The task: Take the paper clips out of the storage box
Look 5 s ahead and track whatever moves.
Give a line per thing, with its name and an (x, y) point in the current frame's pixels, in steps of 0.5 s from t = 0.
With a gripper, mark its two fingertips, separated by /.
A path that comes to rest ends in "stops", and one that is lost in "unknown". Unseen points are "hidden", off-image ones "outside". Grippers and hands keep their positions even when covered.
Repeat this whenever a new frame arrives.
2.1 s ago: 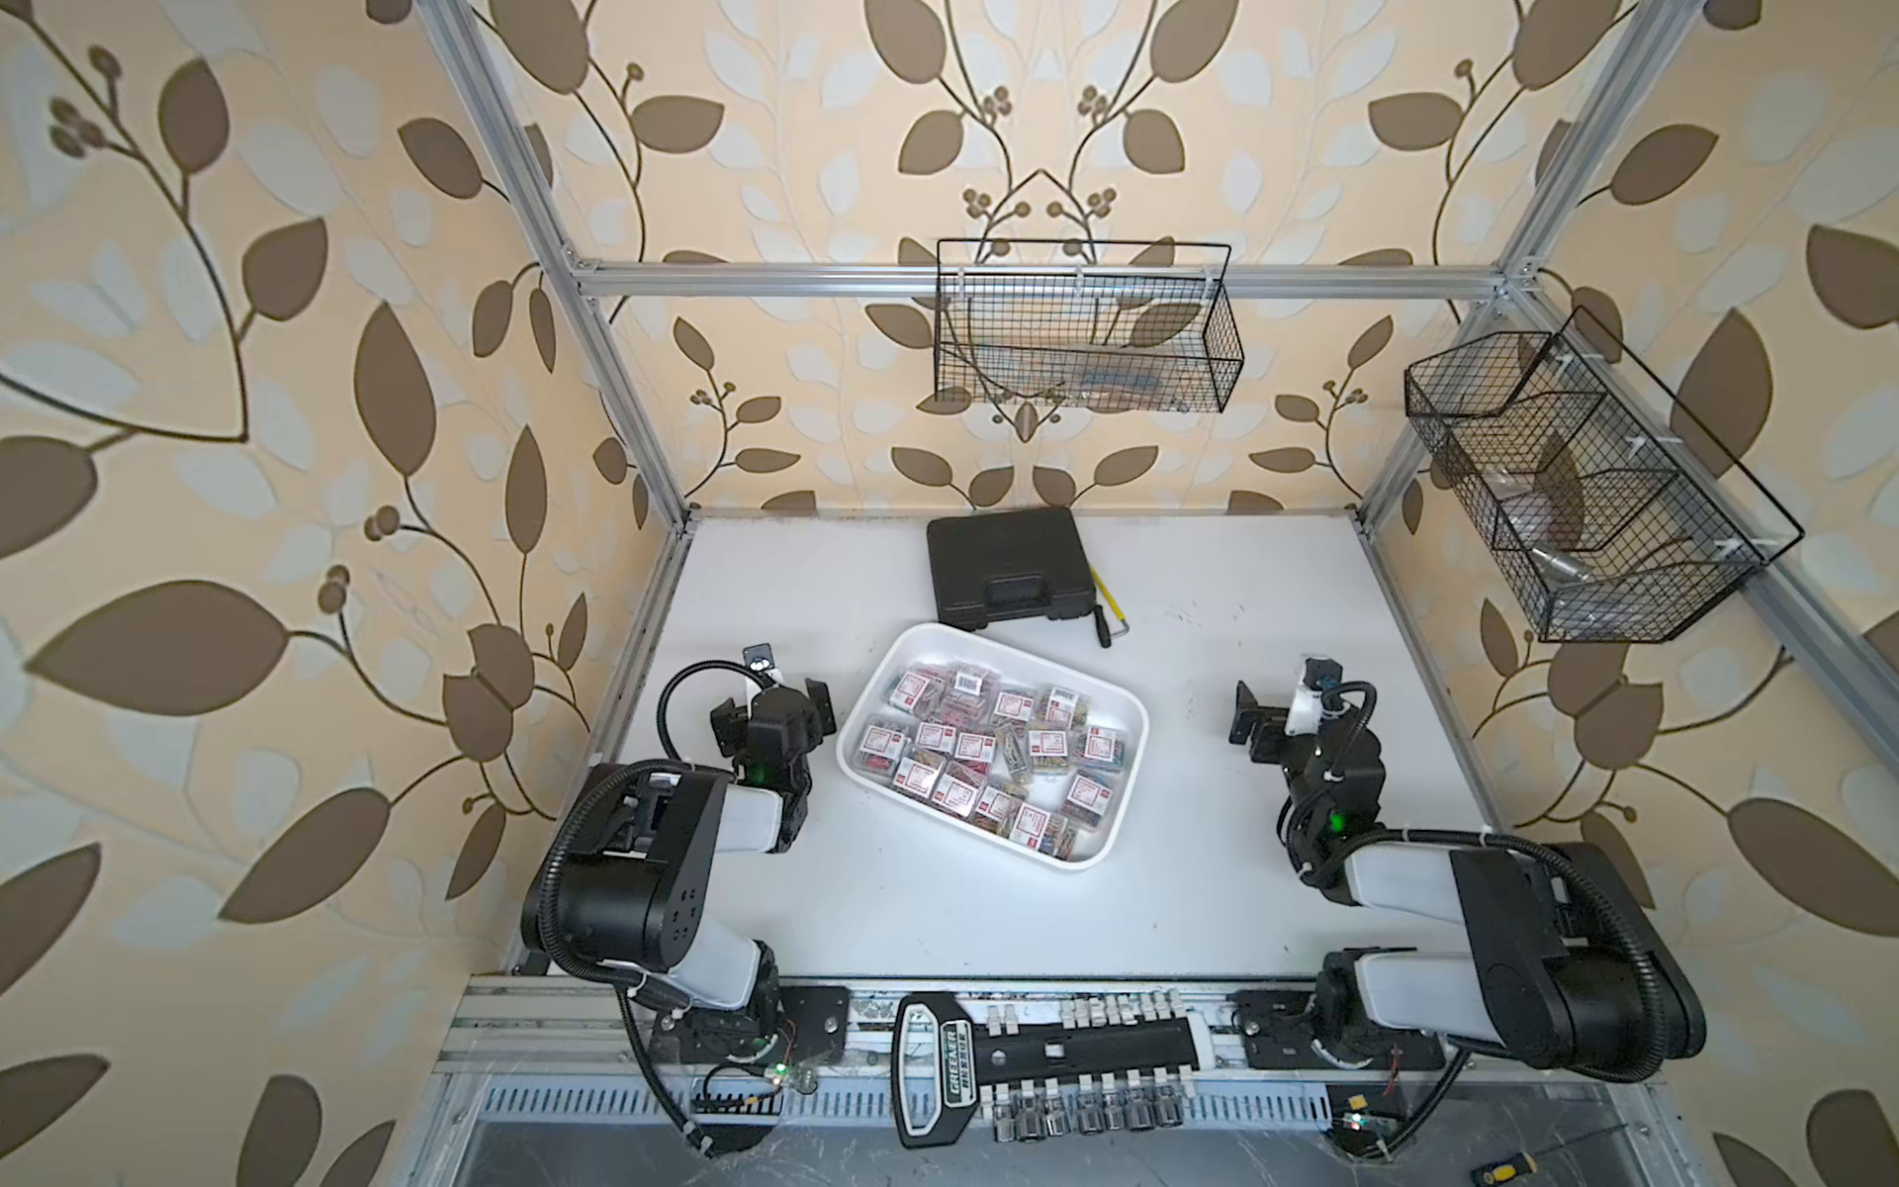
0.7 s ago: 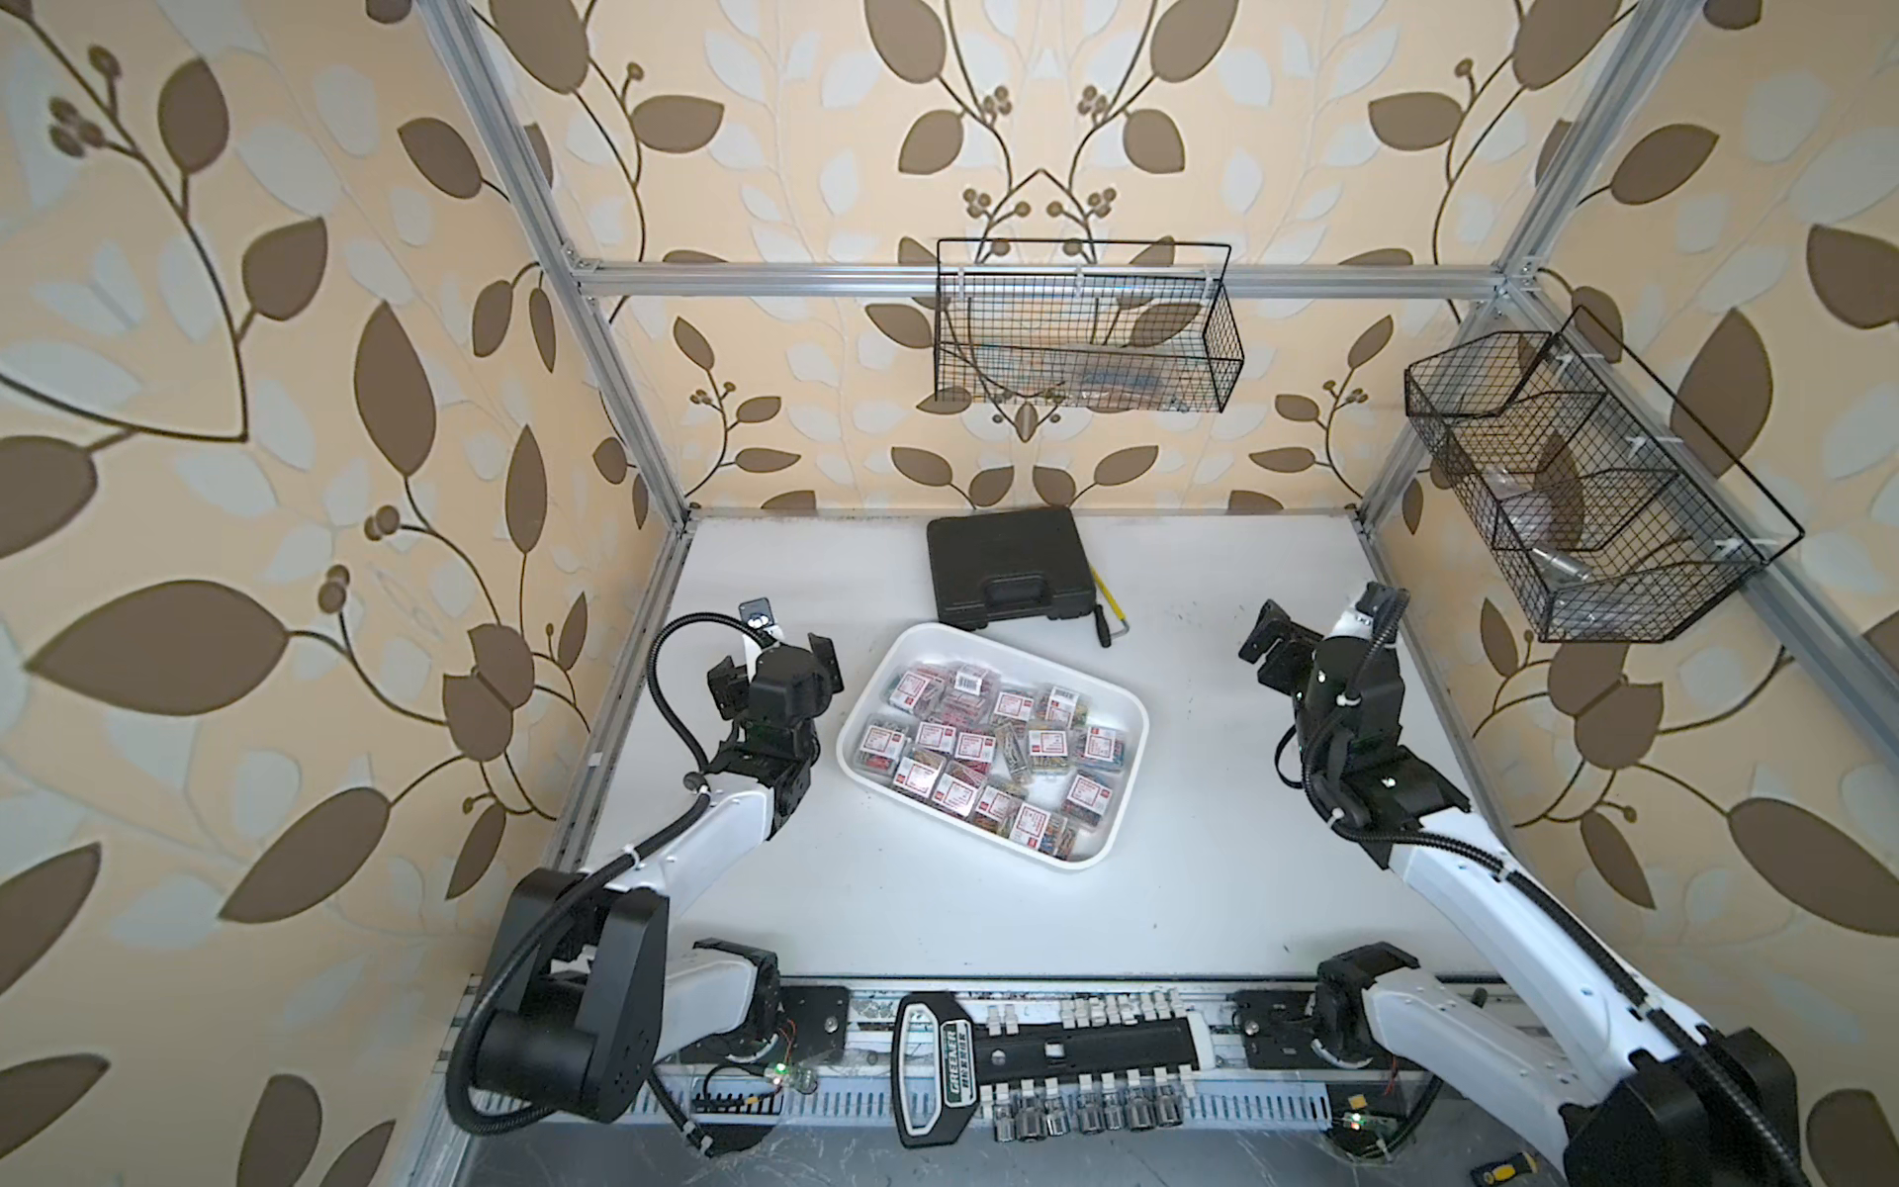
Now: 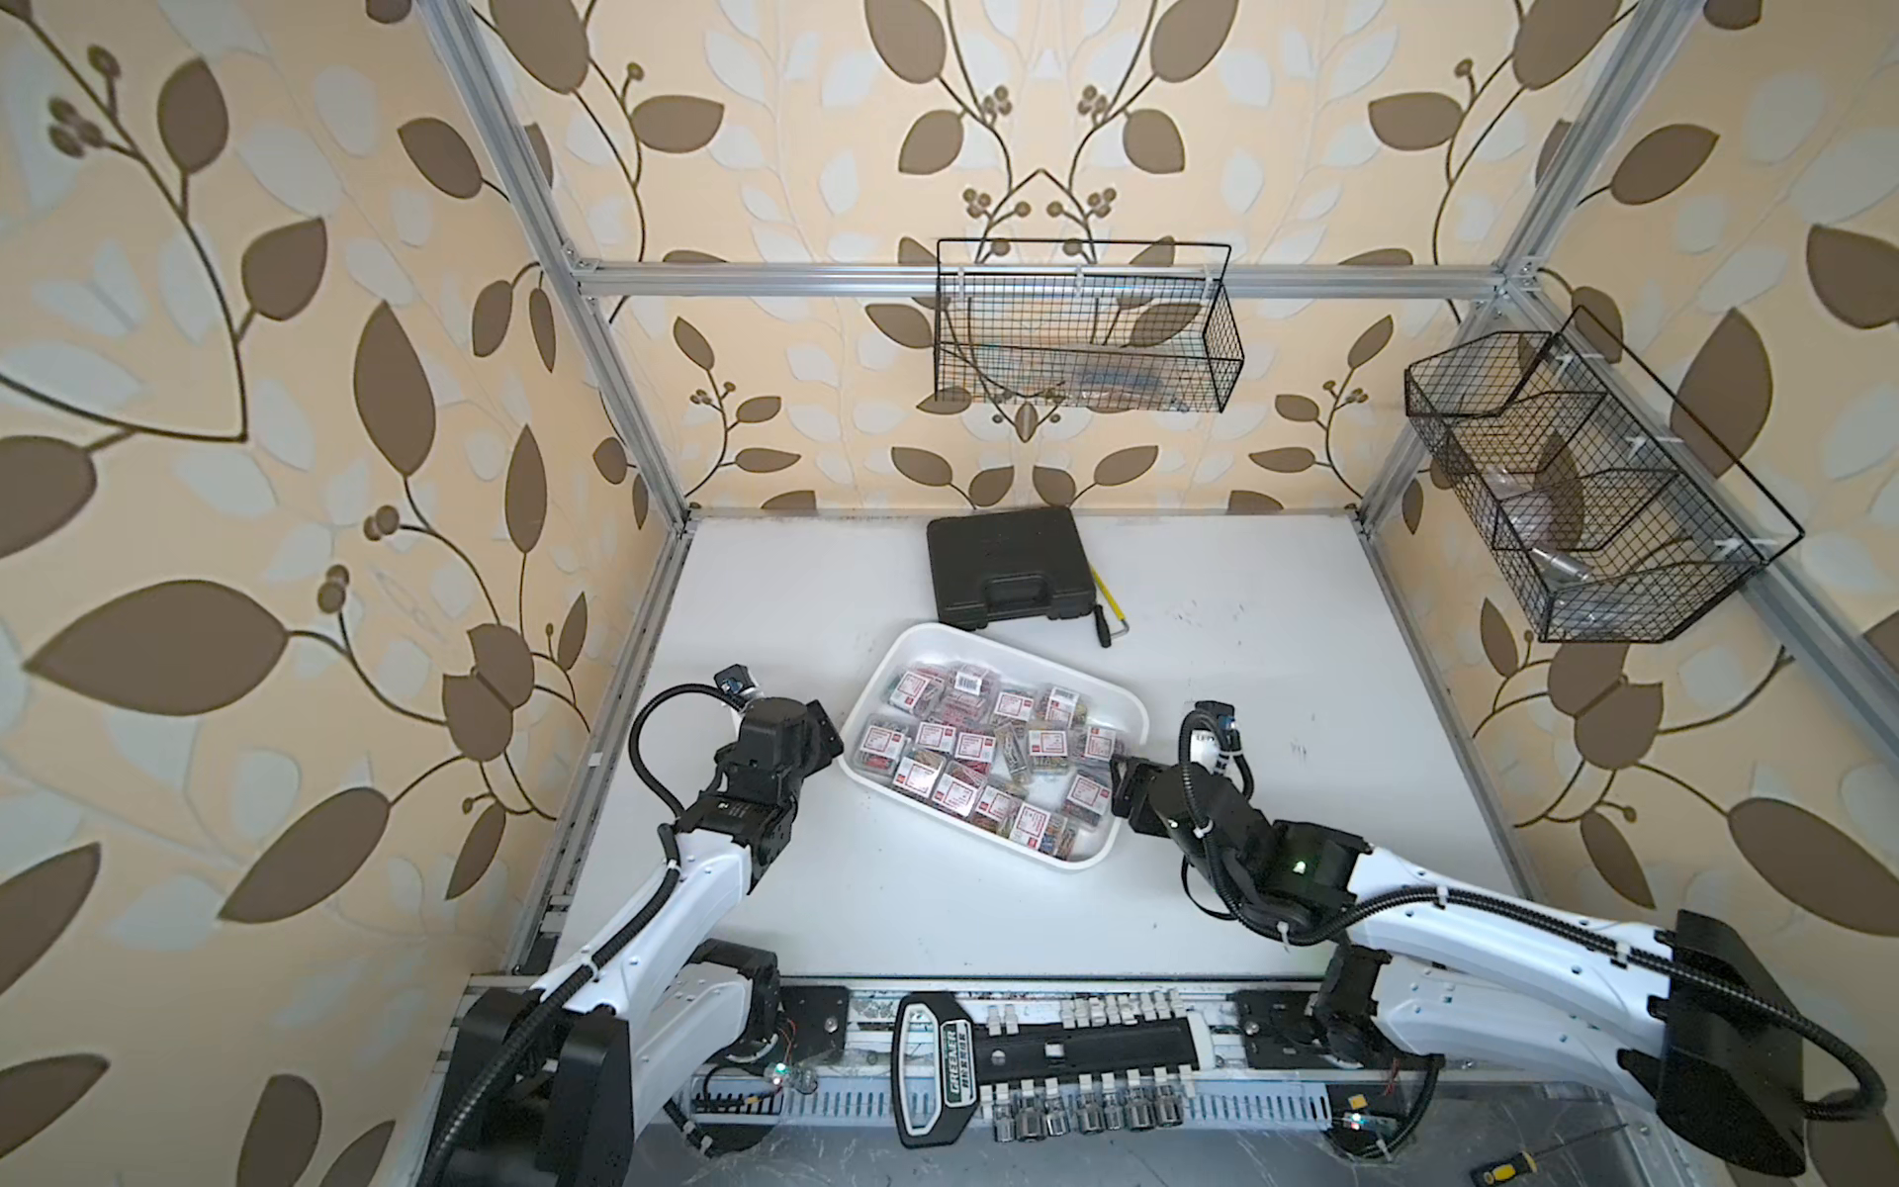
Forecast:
white storage tray: (991, 745) (998, 743) (1006, 739) (1009, 739) (1009, 739) (1009, 739) (1009, 739) (1017, 726) (1028, 703) stops
clear paper clip box: (1012, 754) (1017, 750) (1027, 745) (1030, 742) (1030, 742) (1030, 742) (1030, 742) (1036, 729) (1043, 705) stops
robot's left gripper: (757, 740)/(817, 711) (764, 730)/(823, 699) (764, 731)/(825, 700) (792, 722)/(851, 696) (842, 705)/(887, 688) (848, 710)/(889, 694) (860, 720)/(900, 704) (876, 710)/(893, 702) (890, 697)/(897, 693) (850, 691)/(896, 667) (857, 676)/(899, 658)
robot's right gripper: (1115, 759)/(1171, 771) (1109, 760)/(1145, 769) (1143, 724)/(1149, 726) (1142, 688)/(1185, 694) (1024, 588)/(1091, 580) (963, 568)/(1031, 550) (980, 560)/(1048, 543) (978, 552)/(1047, 537) (988, 549)/(1058, 539) (972, 541)/(1042, 532) (963, 539)/(1032, 528)

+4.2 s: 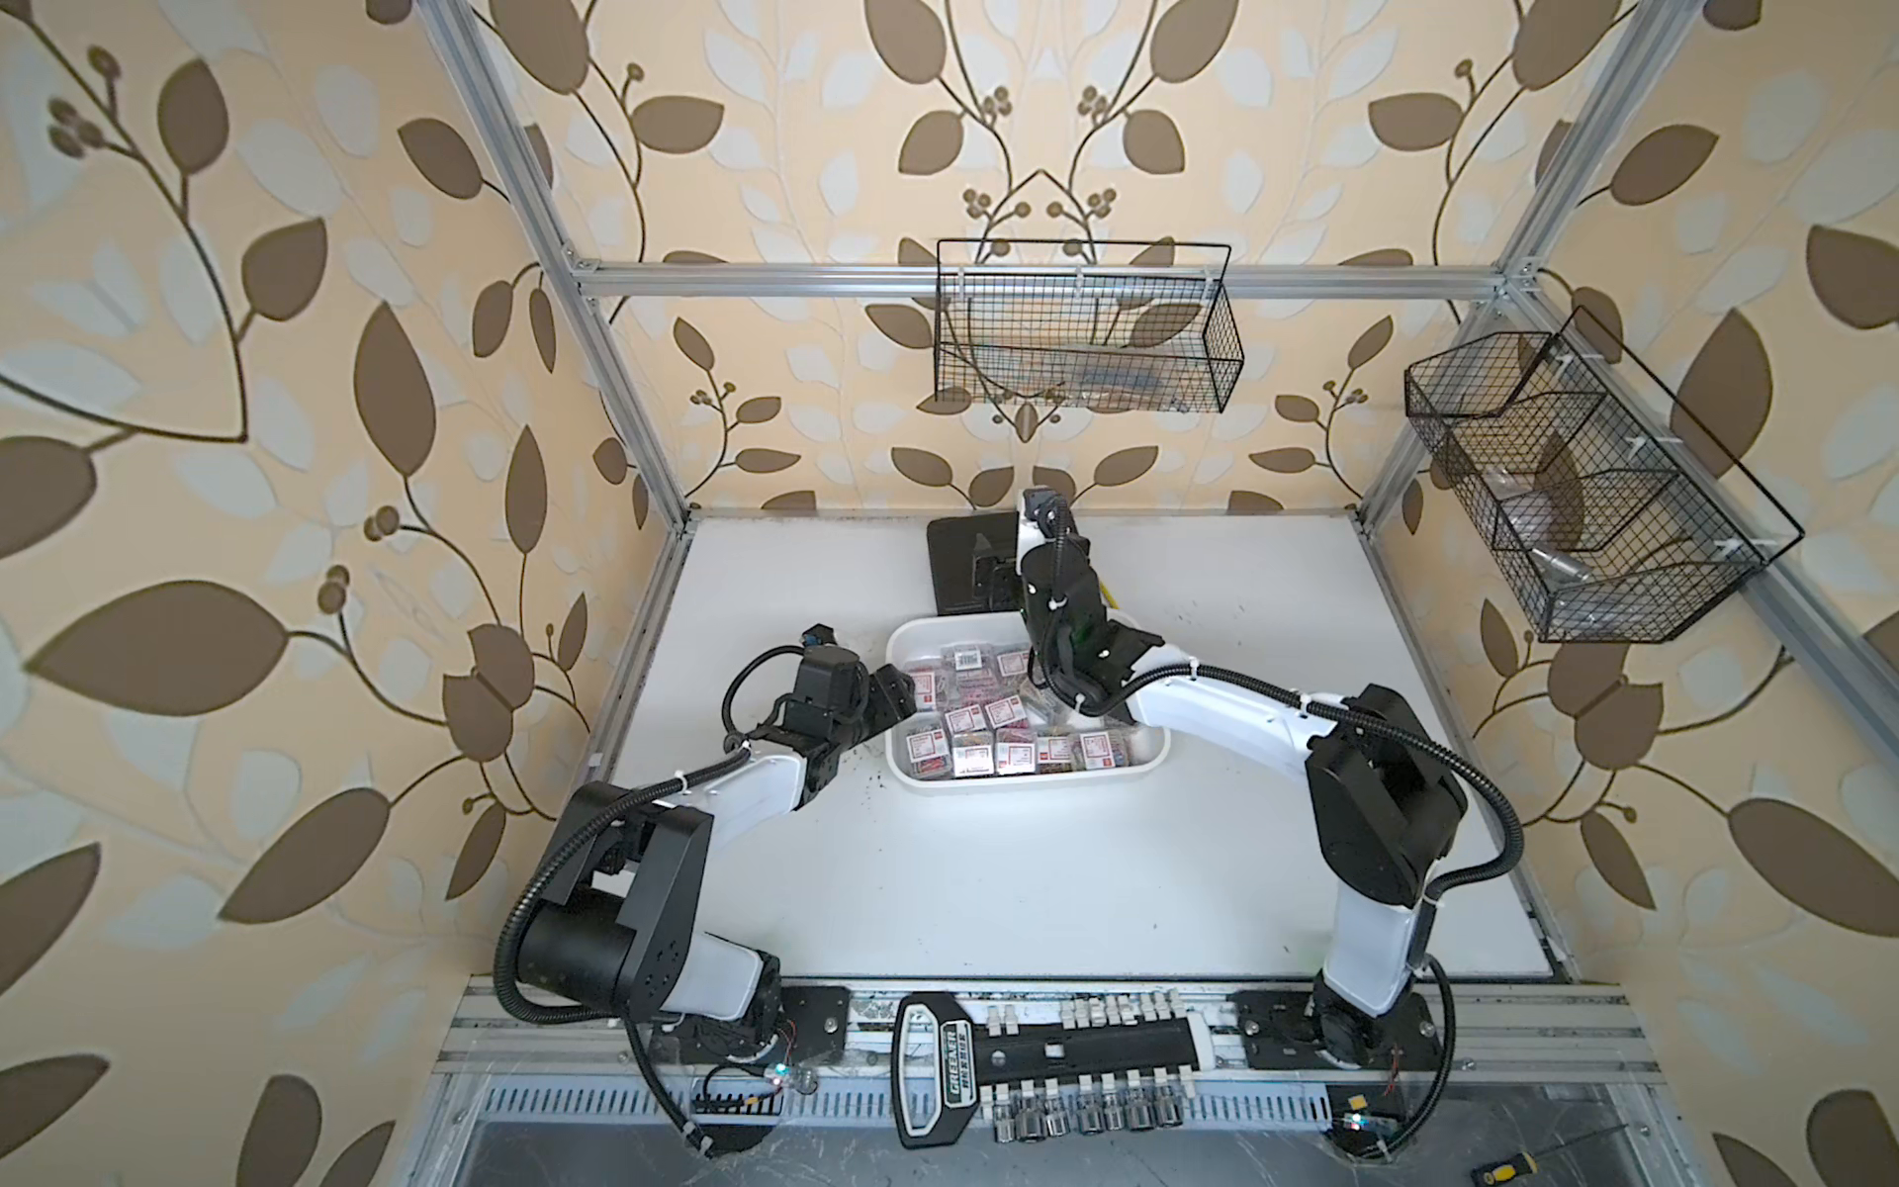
clear paper clip box: (976, 688) (977, 687) (978, 686) (979, 685) hidden hidden hidden hidden hidden hidden (881, 769)
robot's left gripper: (867, 705)/(909, 681) (849, 690)/(891, 670) (875, 672)/(917, 657) (925, 677)/(966, 670) (950, 681)/(990, 676) (961, 692)/(1002, 689) (954, 691)/(1001, 689) (960, 679)/(994, 677) (944, 664)/(980, 662) (889, 712)/(927, 708) (859, 780)/(898, 774)
robot's right gripper: (981, 537)/(1049, 529) (968, 536)/(1037, 526) (957, 523)/(1028, 512) (950, 512)/(1022, 502) (955, 509)/(1030, 499) (952, 509)/(1027, 499) (950, 486)/(1026, 479) (958, 490)/(1034, 483) (994, 499)/(1072, 495) (941, 510)/(1016, 496) (1026, 524)/(1107, 525)

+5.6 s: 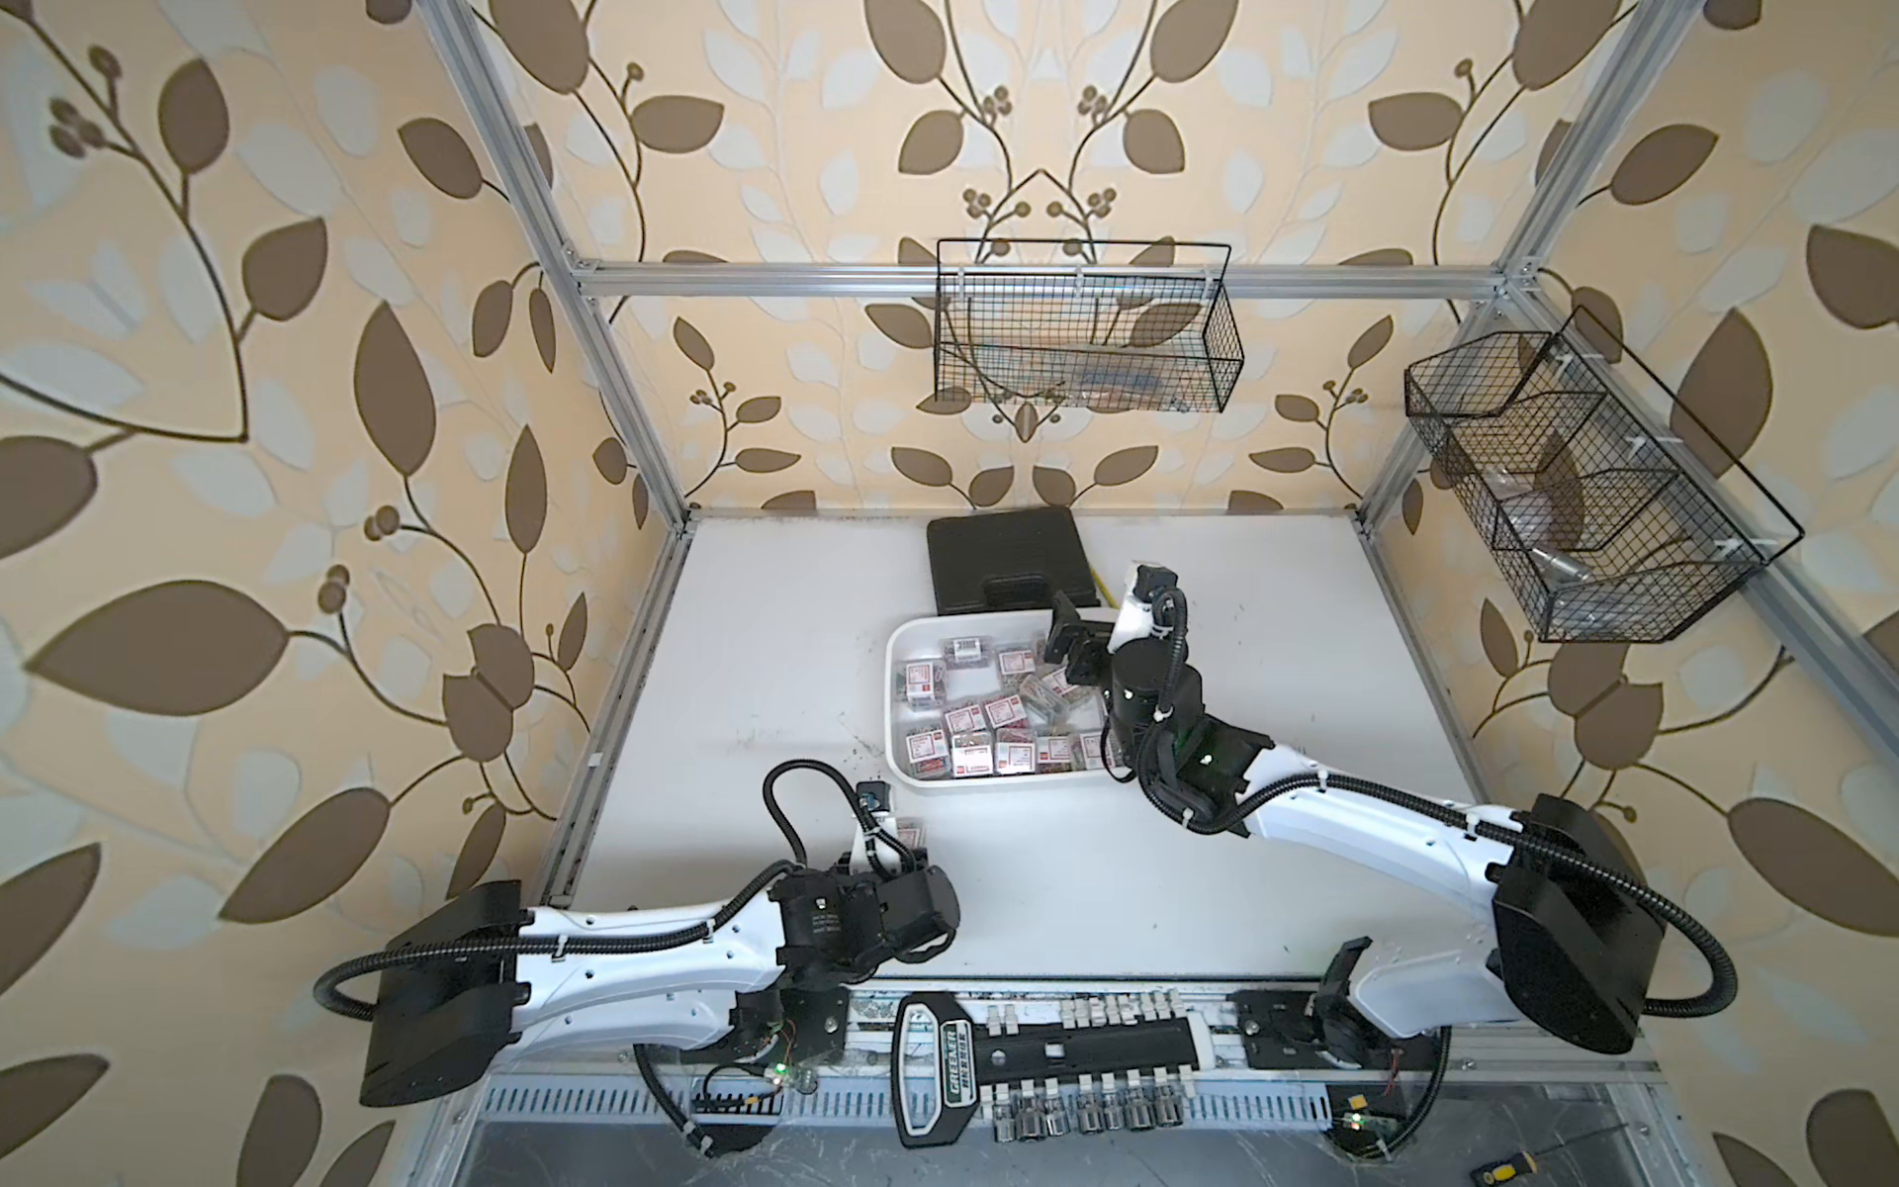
clear paper clip box: (908, 834) (944, 825) (970, 822) hidden hidden hidden (967, 825) stops
robot's left gripper: (880, 854)/(919, 852) (920, 840)/(958, 837) (944, 835)/(991, 833) (932, 794)/(1001, 793) (896, 716)/(959, 712) (919, 701)/(972, 698) (932, 706)/(980, 703) (946, 701)/(994, 698) (948, 697)/(996, 695) (942, 668)/(991, 664) (860, 672)/(917, 661)
robot's right gripper: (1058, 596)/(1134, 602) (1071, 608)/(1147, 617) (1103, 631)/(1176, 645) (1124, 627)/(1185, 642) (1121, 638)/(1168, 644) (1093, 652)/(1137, 653) (1105, 644)/(1148, 646) (1119, 633)/(1161, 637) (1116, 633)/(1158, 637) (1057, 670)/(1100, 661) (1013, 698)/(1055, 678)

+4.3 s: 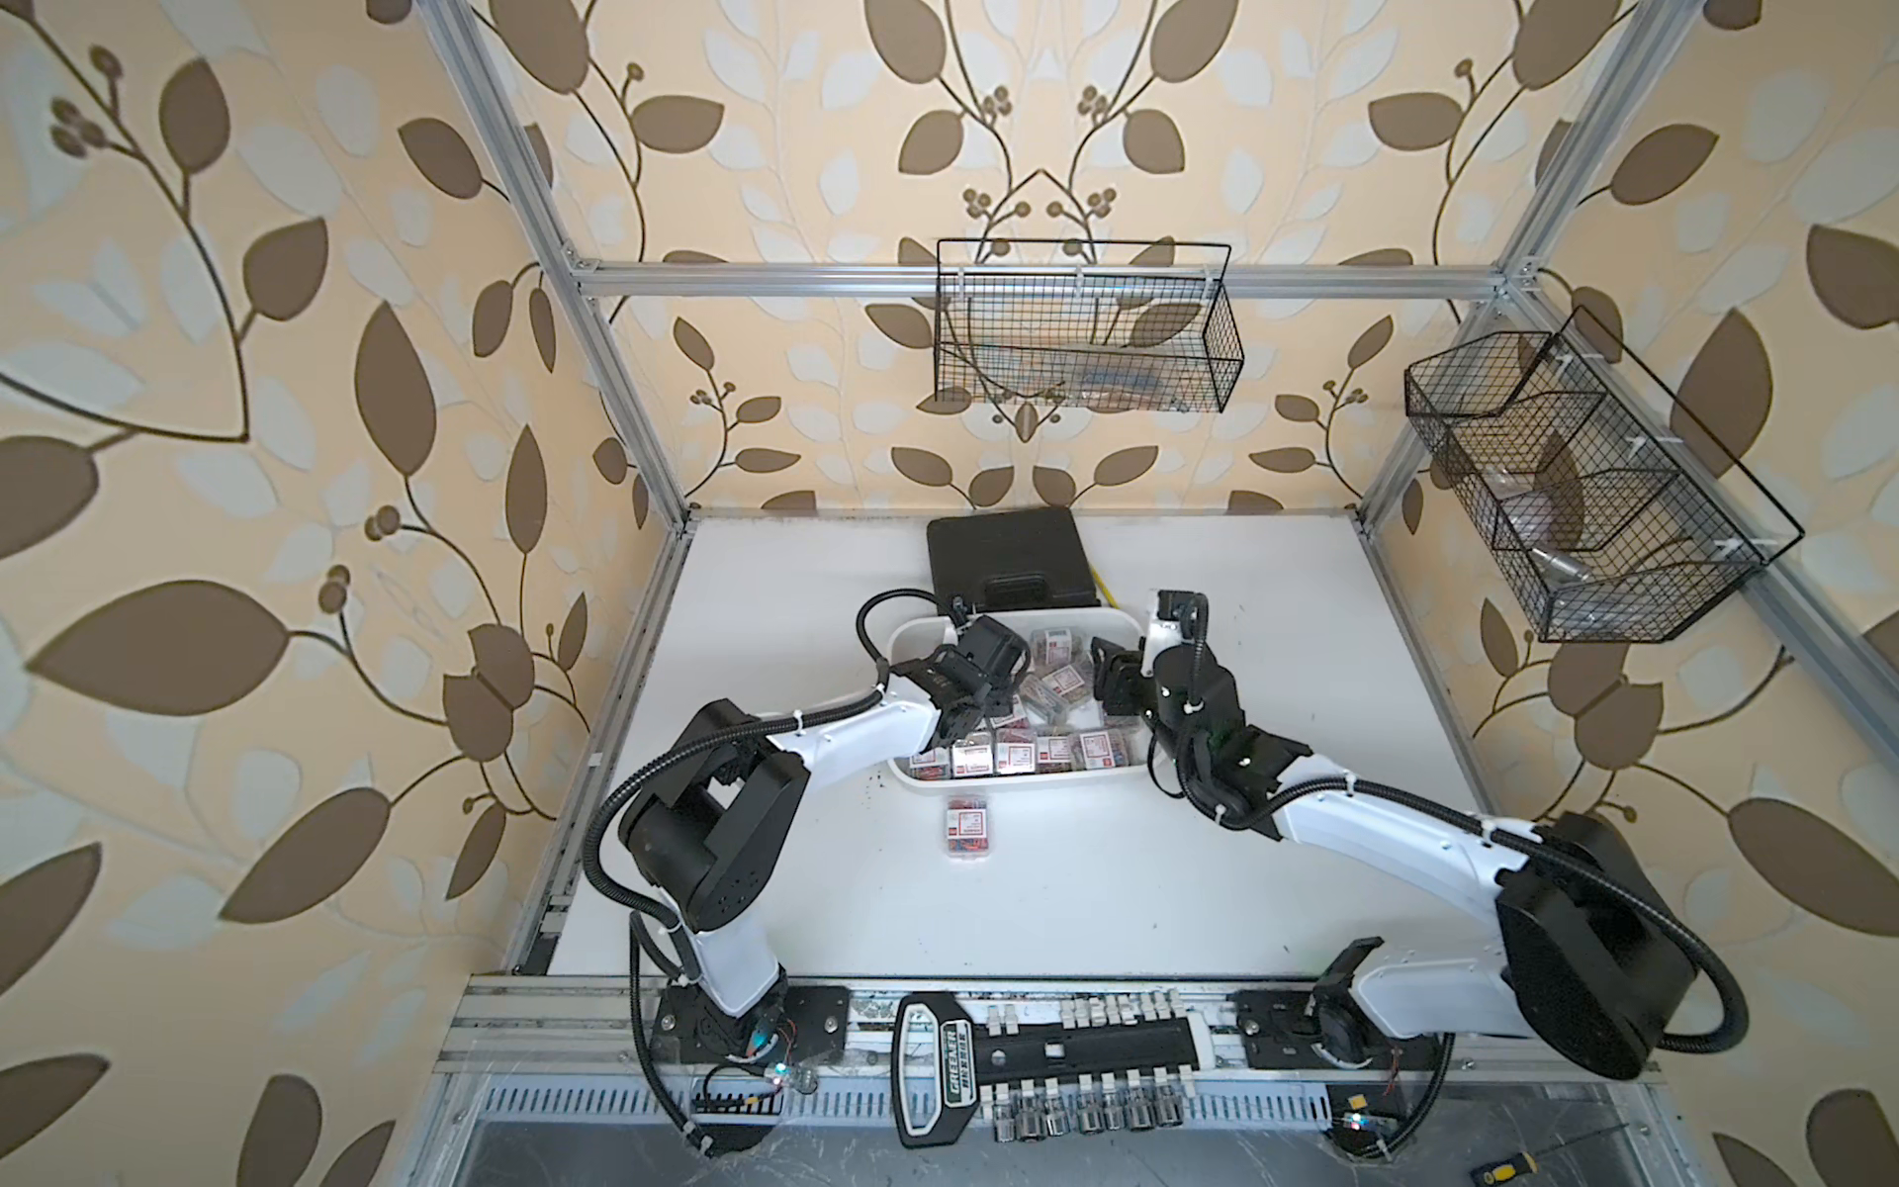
robot's left gripper: (949, 681)/(997, 679) (897, 665)/(953, 658) (826, 689)/(884, 676) (779, 718)/(836, 701) (773, 727)/(828, 709) stops
robot's right gripper: (1094, 642)/(1137, 642) (1026, 681)/(1069, 665) (1020, 697)/(1061, 678) (1032, 687)/(1057, 678) (1031, 671)/(1071, 656) (1034, 701)/(1064, 687) (1039, 696)/(1053, 690) (1081, 669)/(1098, 667) (1103, 776)/(1122, 775) (1073, 828)/(1091, 824) (1042, 824)/(1064, 818)

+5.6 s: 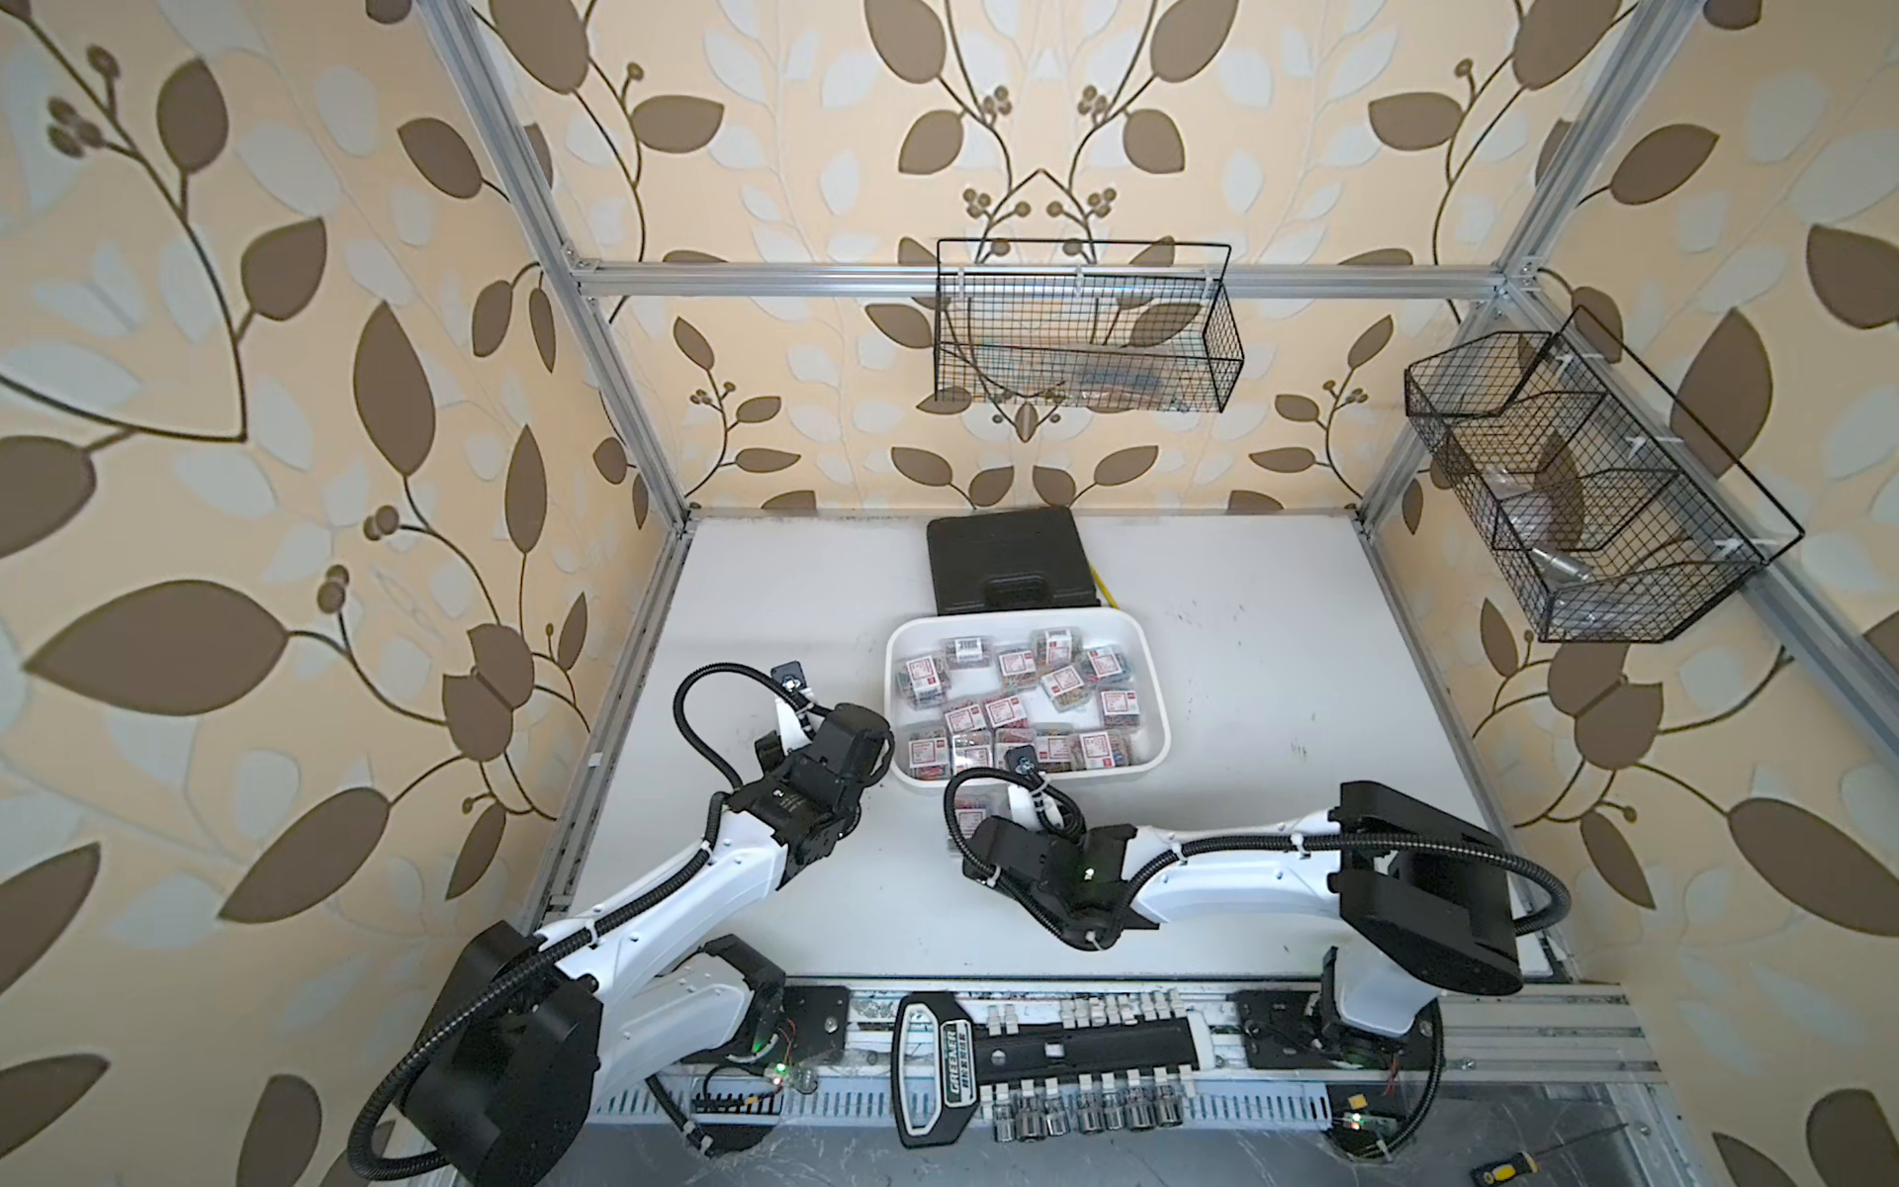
robot's right gripper: (1001, 826)/(1042, 814) (1017, 803)/(1064, 795) (1049, 835)/(1093, 828) (1021, 842)/(1058, 836) (984, 829)/(1021, 822) (1021, 780)/(1065, 775) (1070, 663)/(1127, 671) (1035, 666)/(1094, 667) (1033, 685)/(1092, 684) (1051, 678)/(1107, 679) (1034, 632)/(1093, 631)

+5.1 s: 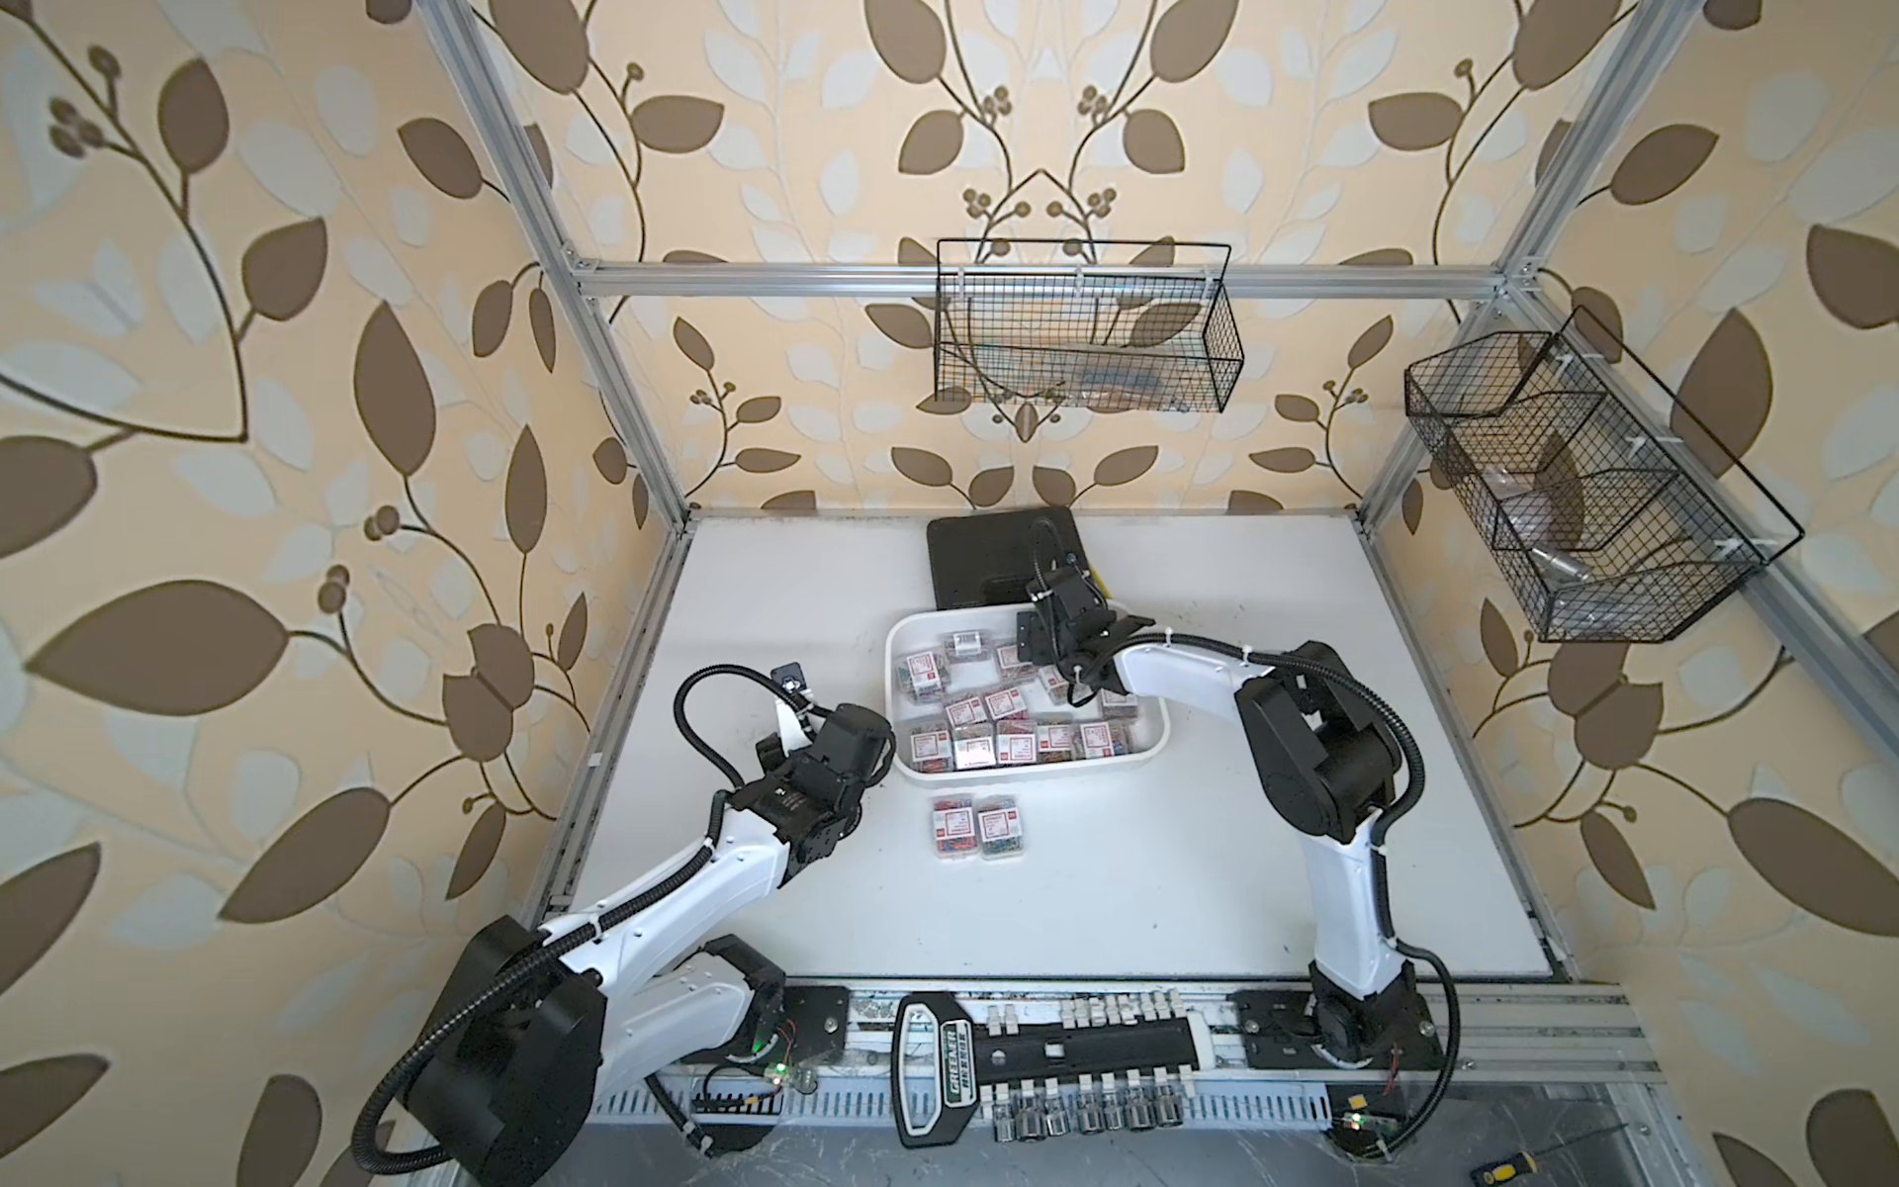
clear paper clip box: hidden hidden hidden (1116, 742) (1101, 787) (1064, 816) (1084, 814) hidden hidden hidden hidden
robot's right gripper: (1029, 627)/(1088, 625) (1034, 625)/(1080, 623) (1061, 601)/(1109, 602) (1086, 705)/(1137, 698) (1071, 788)/(1117, 772) (1031, 820)/(1072, 795) (1053, 814)/(1097, 795) (1043, 819)/(1092, 818) (1057, 798)/(1123, 803) stops

